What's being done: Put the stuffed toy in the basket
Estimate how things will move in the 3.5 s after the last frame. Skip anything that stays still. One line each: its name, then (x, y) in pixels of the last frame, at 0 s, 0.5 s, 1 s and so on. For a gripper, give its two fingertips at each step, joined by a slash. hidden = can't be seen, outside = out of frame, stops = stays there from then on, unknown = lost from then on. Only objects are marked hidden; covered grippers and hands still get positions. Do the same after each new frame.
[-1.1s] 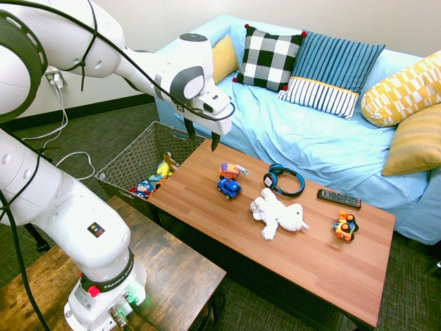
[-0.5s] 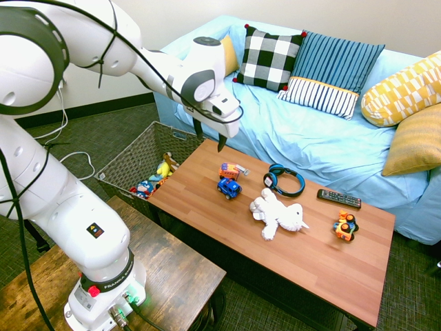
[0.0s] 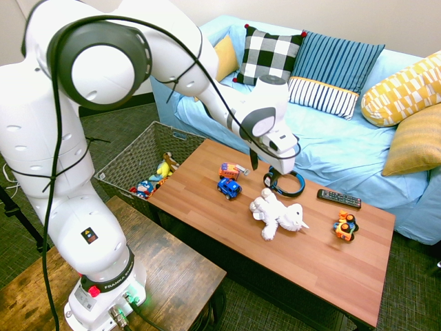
white plush unicorn: (278, 214) (278, 214) (278, 214) (275, 214) (273, 214) (236, 187) (193, 157) (154, 129)
gripper: (270, 179)/(255, 166) (275, 204)/(263, 189) (272, 216)/(261, 200) (269, 219)/(258, 204) (264, 220)/(257, 210) (249, 172)/(246, 169) (187, 129)/(184, 126) (148, 136)/(144, 135)

